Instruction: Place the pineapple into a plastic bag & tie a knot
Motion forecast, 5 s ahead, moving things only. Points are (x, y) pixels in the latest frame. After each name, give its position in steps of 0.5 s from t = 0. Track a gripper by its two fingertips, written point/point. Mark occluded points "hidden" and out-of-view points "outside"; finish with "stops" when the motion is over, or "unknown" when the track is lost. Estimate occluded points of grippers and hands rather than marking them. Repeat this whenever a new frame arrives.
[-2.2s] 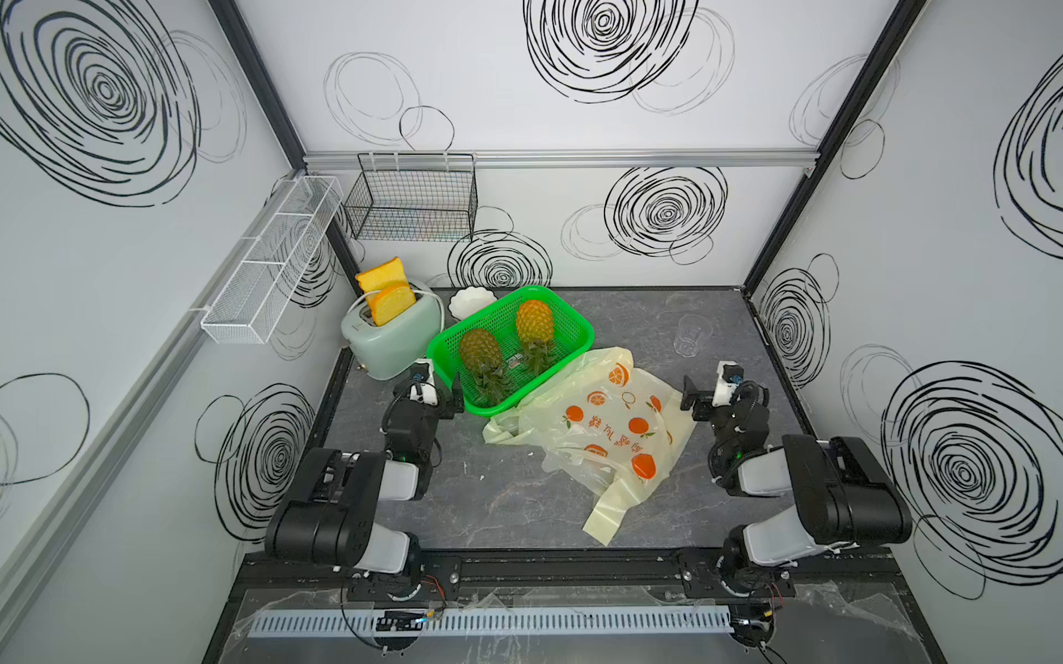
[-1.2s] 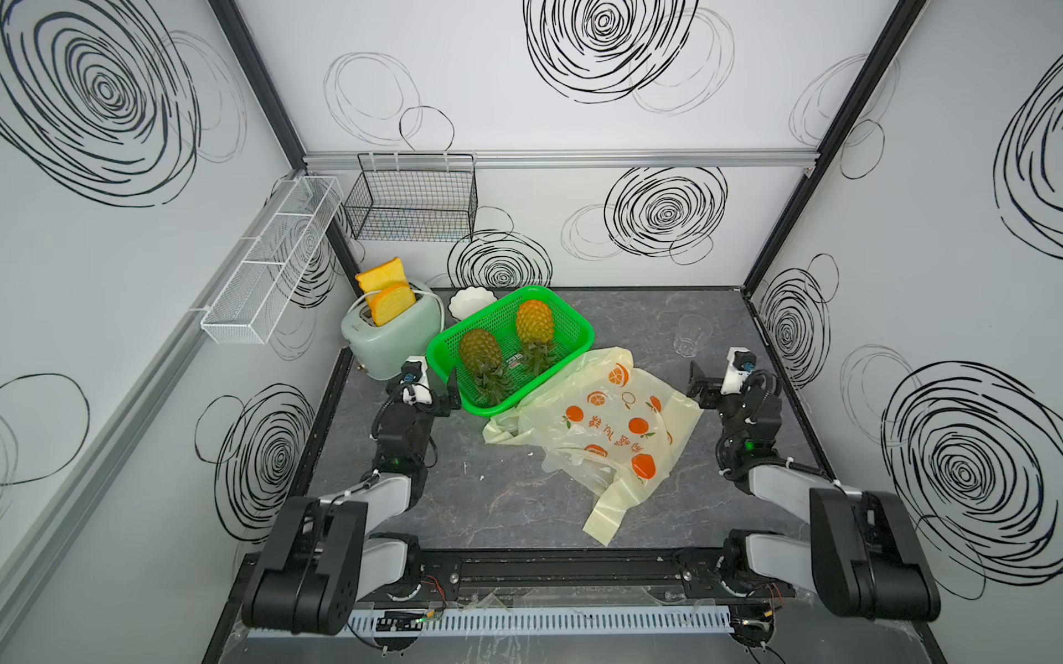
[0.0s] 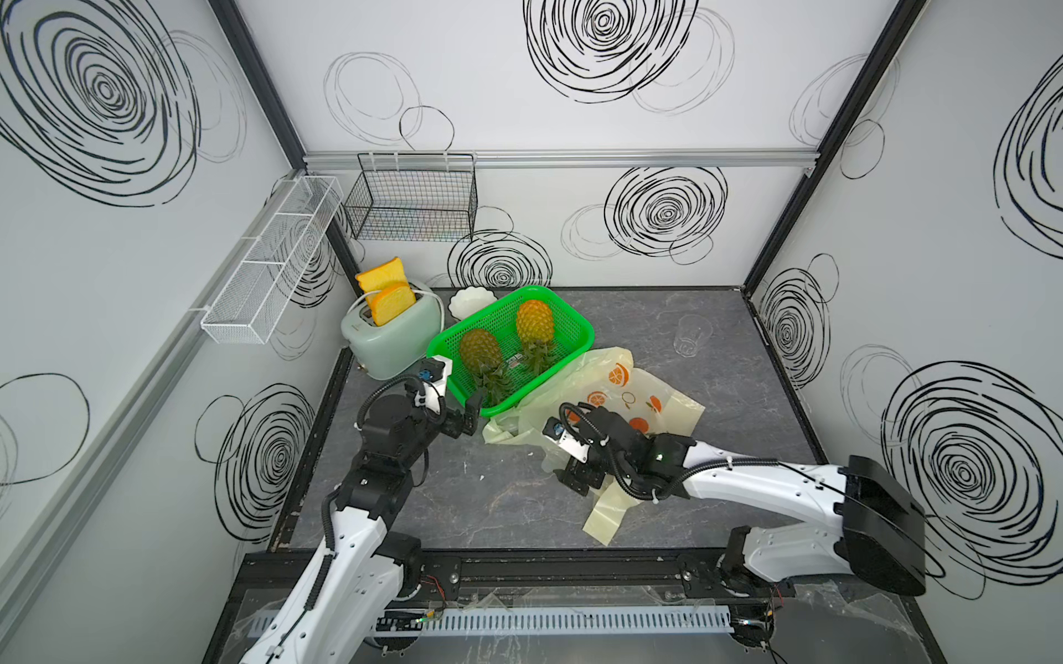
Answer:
cream plastic bag with orange print: (601, 432) (601, 432) (599, 426) (602, 422) (608, 421) (616, 423) (615, 428) (615, 432) (615, 430) (615, 416) (616, 397)
left gripper: (480, 398)/(445, 392) (482, 398)/(447, 392) (522, 432)/(499, 417) (537, 430)/(527, 419) (548, 413)/(544, 407) (561, 390)/(556, 385) (576, 392)/(571, 388) (586, 393)/(581, 390) (580, 388)/(575, 384) (577, 372)/(572, 368) (585, 348)/(580, 343)
right gripper: (558, 478)/(570, 452) (571, 476)/(575, 466) (592, 426)/(596, 420) (601, 409)/(606, 404) (612, 403)/(617, 398) (628, 395)/(633, 390) (622, 455)/(627, 440) (614, 495)/(619, 472) (617, 461)/(621, 445) (628, 420)/(631, 412) (637, 398)/(640, 391)

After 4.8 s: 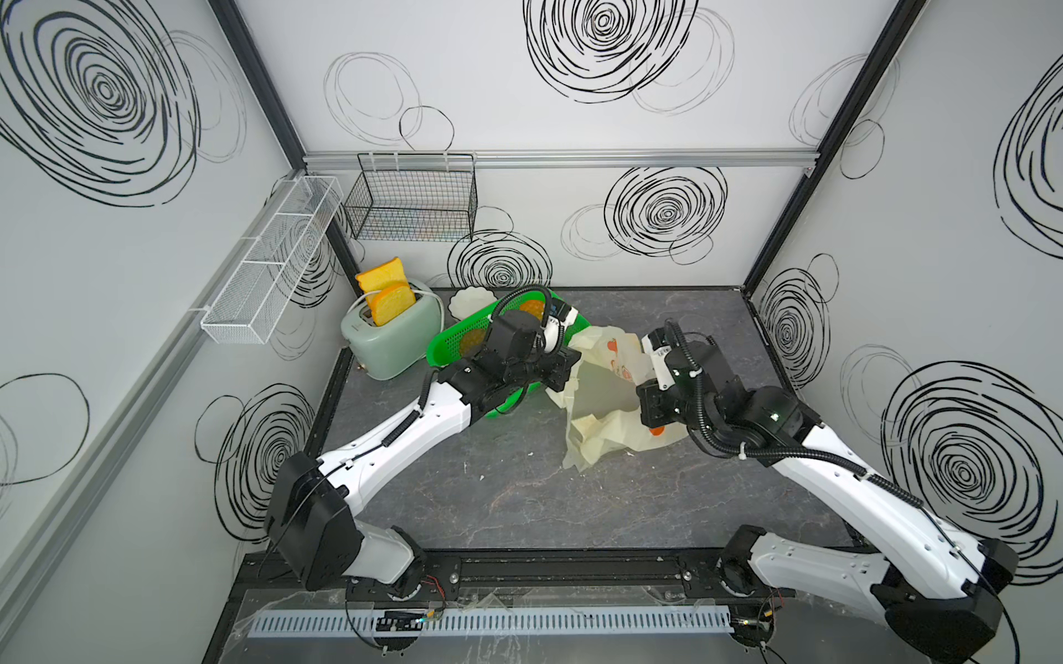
left gripper: (580, 355)/(575, 350) (593, 337)/(588, 332) (593, 357)/(573, 344) (570, 368)/(546, 351) (520, 372)/(501, 355) (518, 371)/(490, 366) (515, 374)/(490, 370) (512, 378)/(490, 374) (505, 375)/(492, 372) (487, 369)/(475, 364) (472, 370)/(463, 360)

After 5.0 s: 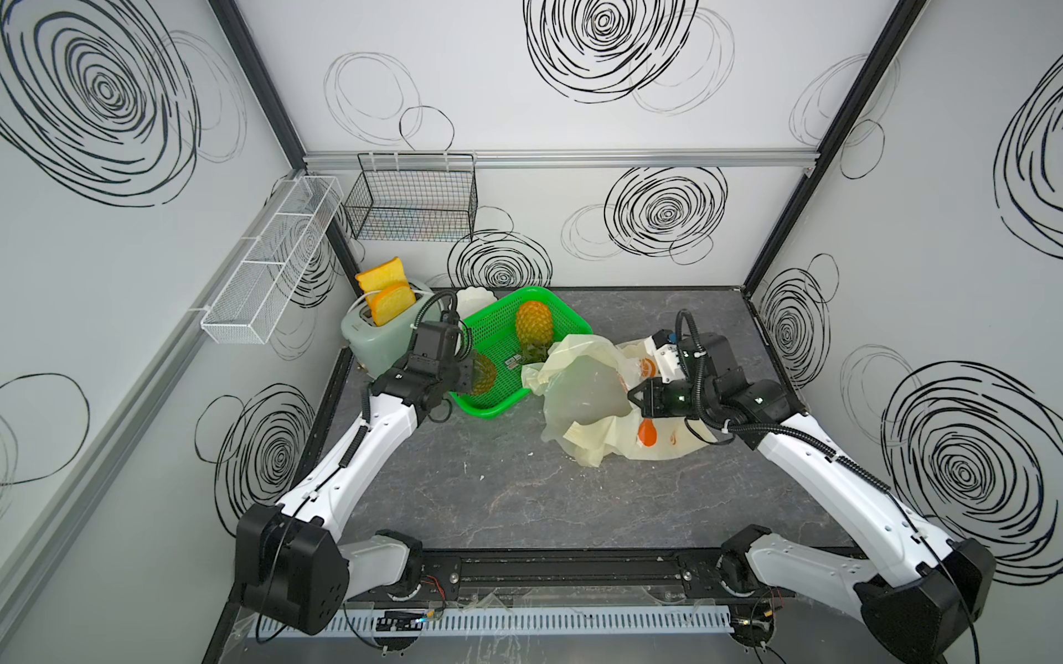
greenish-brown pineapple: (467, 369) (474, 370) (475, 369) (479, 362) (483, 362) (486, 363) (486, 353) (541, 394) (558, 375) (576, 377) (583, 382)
left gripper: (472, 370)/(463, 360) (483, 365)/(474, 353) (485, 364)/(477, 352) (490, 354)/(481, 341) (487, 349)/(478, 335) (481, 344)/(474, 331) (479, 341)/(469, 333) (530, 376)/(520, 371) (551, 367)/(541, 362) (565, 362)/(555, 357) (575, 380)/(565, 373)

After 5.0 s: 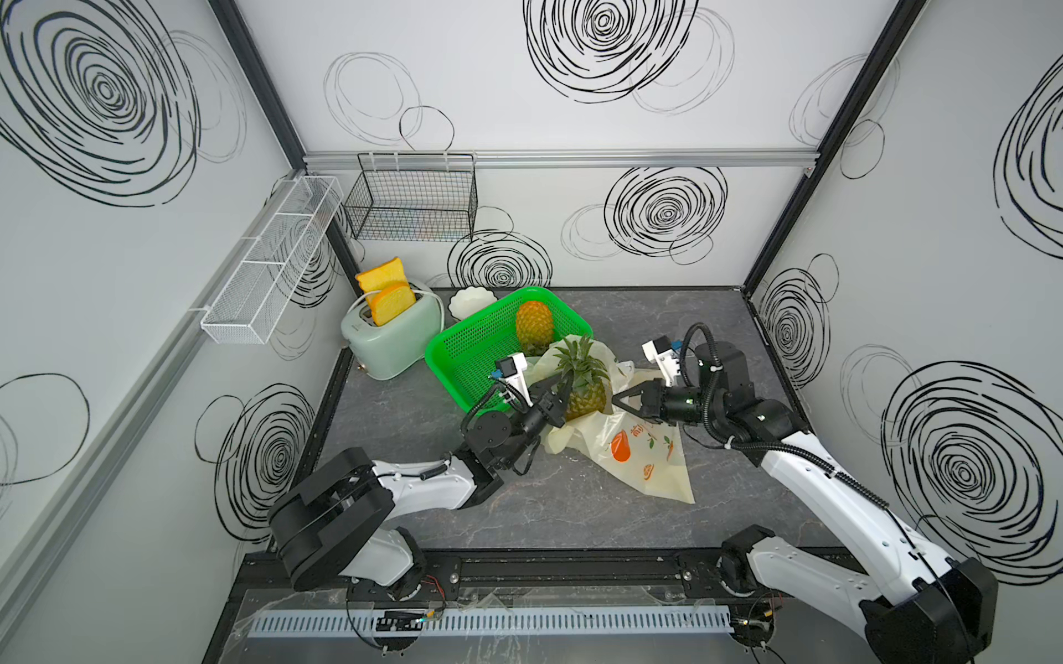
greenish-brown pineapple: (583, 382) (589, 415) (587, 435) (585, 446) (579, 443) (575, 441) (575, 437) (577, 429) (583, 415) (592, 418) (600, 434)
left gripper: (575, 380)/(565, 373) (582, 411)/(572, 403) (592, 426)/(574, 411) (572, 439)/(550, 418) (567, 436)/(543, 421) (564, 451)/(552, 436) (576, 427)/(565, 421) (578, 414)/(567, 409) (571, 397)/(563, 390) (582, 406)/(572, 399) (589, 423)/(580, 414)
right gripper: (611, 402)/(613, 397) (613, 411)/(614, 406) (616, 421)/(617, 416) (616, 424)/(618, 419) (618, 426)/(620, 421) (618, 425)/(620, 420) (620, 425)/(622, 420) (620, 424)/(622, 419) (618, 420)/(620, 415) stops

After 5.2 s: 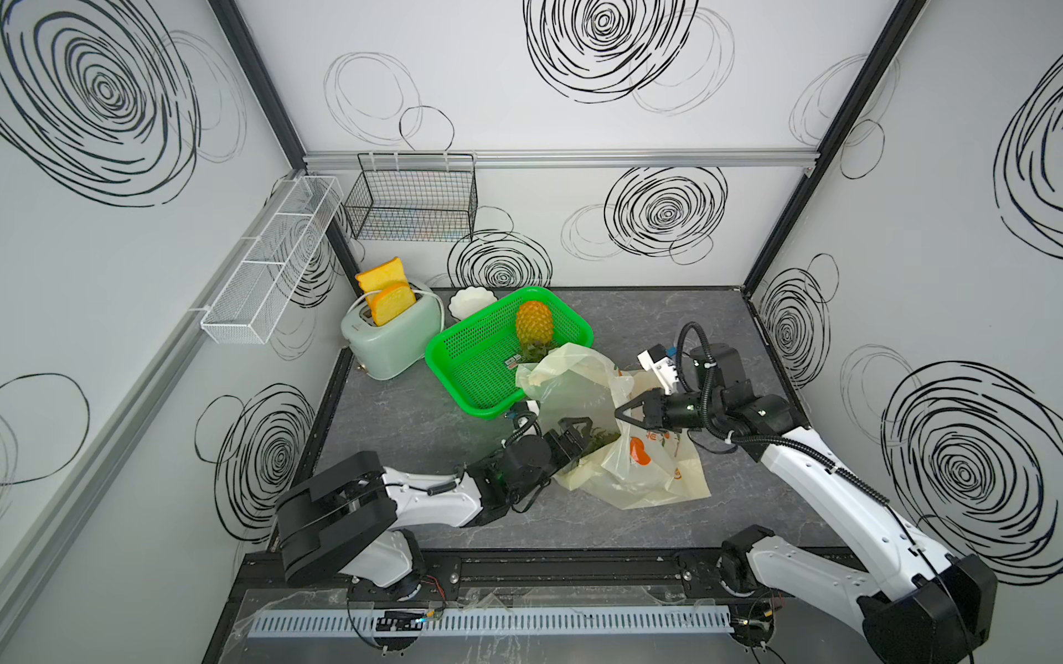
orange pineapple: (535, 334) (535, 334) (535, 334) (535, 334) (535, 333) (533, 332) (515, 318) (487, 299) (485, 339) (541, 408) (577, 418)
left gripper: (591, 430)/(583, 420) (557, 391)/(545, 377) (520, 342)/(505, 325) (548, 353)/(530, 341) (550, 356)/(531, 350) (543, 356)/(531, 352) (522, 347)/(511, 343) (493, 336)/(482, 332) (480, 373)/(469, 368) (523, 427)/(515, 418) (565, 430)/(560, 420)
right gripper: (615, 415)/(616, 410) (617, 419)/(618, 414) (620, 425)/(621, 420) (626, 437)/(628, 432) (626, 436)/(628, 431) (626, 435)/(628, 430) (626, 432)/(627, 427) (624, 426)/(626, 422) (622, 425)/(624, 420) (618, 425)/(620, 420) (611, 426)/(612, 421)

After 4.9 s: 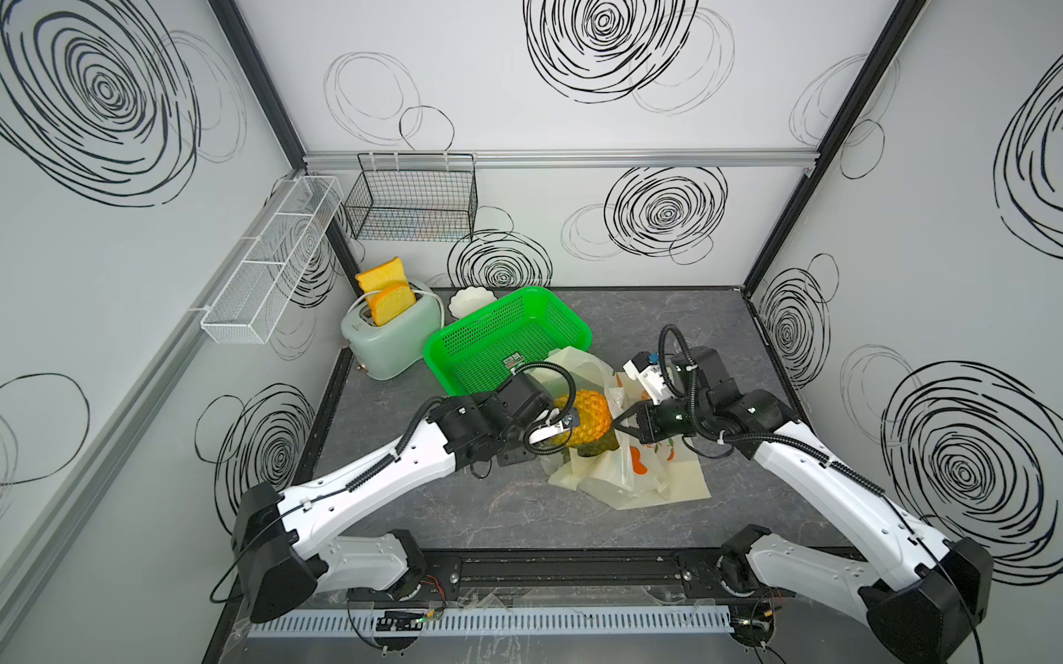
cream plastic bag with orange print: (613, 433) (622, 440) (642, 453) (648, 457) (648, 458) (648, 458) (648, 458) (648, 458) (639, 453) (620, 443) (618, 447)
greenish-brown pineapple: (591, 442) (597, 442) (614, 443) (618, 444) (615, 443) (615, 443) (615, 443) (615, 443) (609, 447) (596, 454) (601, 440)
orange pineapple: (575, 420) (590, 414) (606, 419) (602, 421) (591, 420) (591, 422) (590, 422) (590, 422) (584, 427) (573, 440) (570, 442)
left gripper: (561, 433)/(556, 423) (581, 419)/(574, 411) (595, 423)/(585, 413) (586, 437)/(574, 419) (572, 443)/(559, 419) (582, 413)/(564, 394) (589, 396)/(574, 385) (575, 387)/(570, 382) (566, 392)/(561, 387) (547, 404)/(544, 397) (540, 408)/(536, 402)
right gripper: (611, 427)/(613, 422) (610, 422)/(612, 417) (613, 418)/(614, 413) (615, 422)/(617, 417) (616, 423)/(618, 418) (616, 423)/(618, 418) (616, 423)/(618, 418) (616, 423)/(618, 418) (620, 409)/(622, 404) (626, 381)/(627, 376) (618, 395)/(621, 387)

